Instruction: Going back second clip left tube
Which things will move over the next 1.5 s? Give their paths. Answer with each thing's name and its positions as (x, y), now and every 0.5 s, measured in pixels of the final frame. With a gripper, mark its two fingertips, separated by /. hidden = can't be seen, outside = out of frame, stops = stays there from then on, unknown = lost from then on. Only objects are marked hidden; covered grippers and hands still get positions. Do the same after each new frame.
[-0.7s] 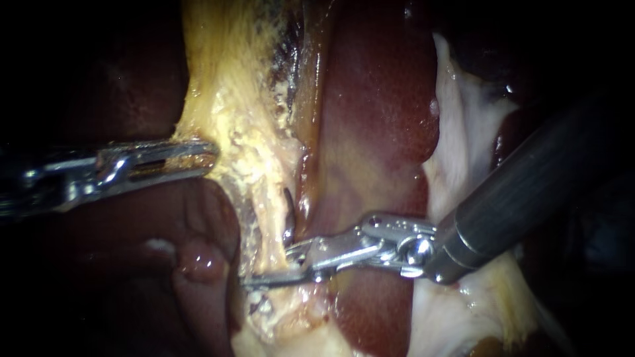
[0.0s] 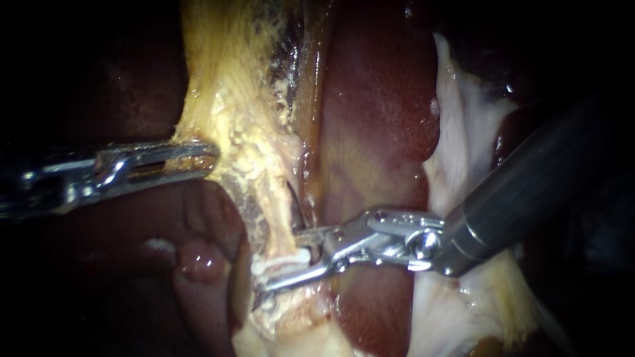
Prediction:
yellow gallbladder with duct: (253, 124) (253, 124) (255, 126) (275, 124)
left gripper: (217, 151)/(214, 170) (217, 151)/(214, 170) (223, 152)/(220, 171) (258, 150)/(256, 170)
right gripper: (266, 246)/(254, 288) (329, 201)/(338, 264) (359, 172)/(368, 239) (362, 169)/(372, 238)

